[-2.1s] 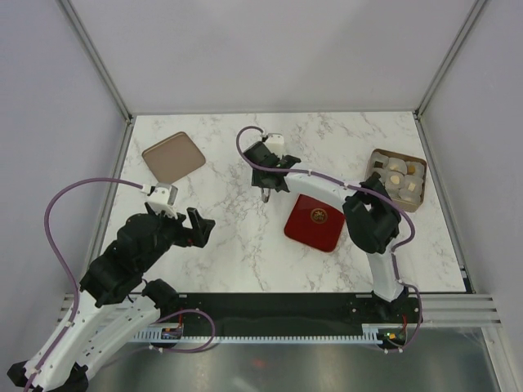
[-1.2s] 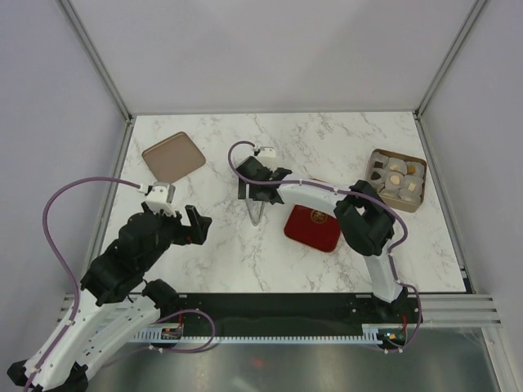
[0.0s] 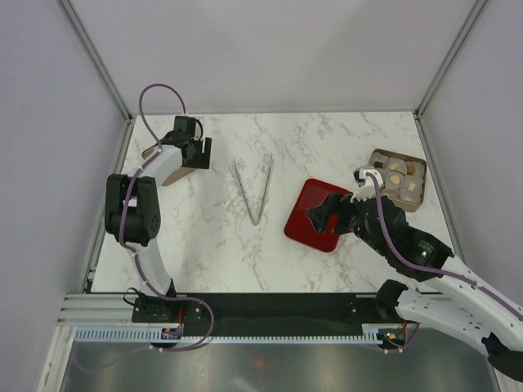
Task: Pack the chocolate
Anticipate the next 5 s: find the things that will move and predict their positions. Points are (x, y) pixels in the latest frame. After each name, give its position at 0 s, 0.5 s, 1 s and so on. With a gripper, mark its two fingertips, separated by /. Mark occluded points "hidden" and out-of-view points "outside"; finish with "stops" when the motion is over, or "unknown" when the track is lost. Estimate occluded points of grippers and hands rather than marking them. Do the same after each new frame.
tan square lid: (173, 158) (175, 161) (181, 163) (188, 164) (205, 185) (219, 213) (226, 221) (233, 230) (241, 221) (270, 178) (305, 140)
robot's left gripper: (184, 164)/(205, 166) (187, 172)/(203, 174) (197, 174)/(197, 174) (202, 154)/(202, 154) (222, 182)/(222, 182) (228, 209)/(228, 209) (241, 223)/(241, 223) (246, 226)/(246, 226) (247, 226)/(247, 226) (230, 142)/(249, 144) (203, 171)/(230, 166)
robot's right gripper: (306, 211)/(331, 207) (308, 212)/(333, 207) (309, 211)/(334, 207) (299, 211)/(324, 204) (277, 206)/(295, 183) (271, 208)/(278, 175) (266, 215)/(264, 184) (260, 227)/(252, 204) (251, 221)/(250, 218) (248, 225)/(247, 222) (326, 154)/(329, 153)

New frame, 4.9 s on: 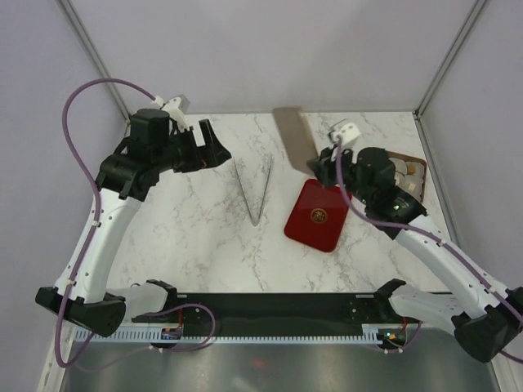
tan square lid: (296, 140) (376, 140) (396, 135) (396, 145) (394, 154) (393, 157) (392, 159) (392, 159) (393, 161) (393, 163) (395, 168)
robot's left gripper: (202, 160)/(229, 155) (207, 204)/(232, 203) (209, 210)/(233, 212) (226, 200)/(247, 201) (292, 170)/(305, 169) (334, 163)/(345, 160) (355, 174)/(363, 172) (356, 173)/(365, 171) (362, 181)/(371, 178) stops
robot's right gripper: (308, 162)/(310, 161) (387, 149)/(388, 151) (400, 143)/(401, 144) (404, 148)/(405, 150) (403, 159)/(403, 161) (404, 161)/(405, 162) (402, 163)/(403, 164) (405, 162)/(405, 164) (406, 164)/(407, 166) (412, 165)/(414, 169) (424, 167)/(428, 174)

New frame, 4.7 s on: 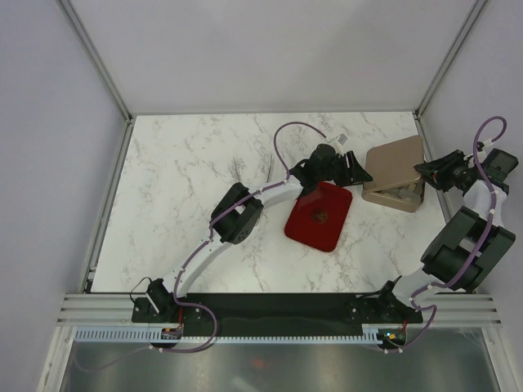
robot's left gripper: (363, 182)/(372, 179) (365, 181)/(373, 178) (366, 181)/(374, 179) (358, 188)/(370, 186) (348, 170)/(362, 171) (303, 181)/(320, 185) (268, 185)/(289, 193) (257, 183)/(280, 194) (251, 179)/(275, 189) stops
robot's right gripper: (416, 167)/(418, 171) (429, 172)/(434, 181) (435, 177)/(441, 186) (410, 146)/(421, 152) (375, 137)/(395, 137) (358, 148)/(377, 143) (360, 160)/(378, 157) (362, 165)/(377, 162) (364, 167)/(378, 165) (370, 166)/(382, 166) (372, 166)/(384, 166)

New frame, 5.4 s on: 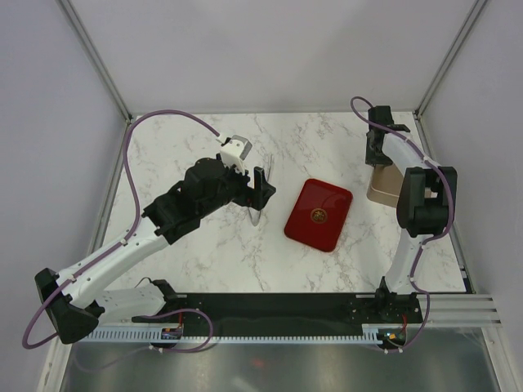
tan square lid: (400, 174) (400, 174) (400, 174) (399, 173) (390, 169) (381, 164) (378, 163) (386, 165) (398, 169) stops
tan chocolate box: (399, 180) (399, 180) (399, 180) (397, 179) (389, 175) (380, 170) (376, 168) (384, 171) (396, 175) stops
robot's left gripper: (250, 178)/(274, 188) (250, 178)/(274, 188) (250, 178)/(274, 189) (263, 180)/(286, 188) (295, 164)/(318, 167) (314, 164)/(334, 167) (285, 144)/(308, 151) (230, 172)/(255, 181) (222, 176)/(248, 185) (210, 177)/(238, 187) (201, 183)/(229, 192)
robot's right gripper: (375, 165)/(384, 165) (391, 146)/(410, 151) (417, 175)/(437, 187) (414, 179)/(425, 189) (401, 176)/(407, 182) (397, 175)/(405, 184) (383, 151)/(390, 156) (345, 157)/(351, 158) (356, 168)/(367, 171) (347, 148)/(373, 153) (356, 169)/(383, 171)

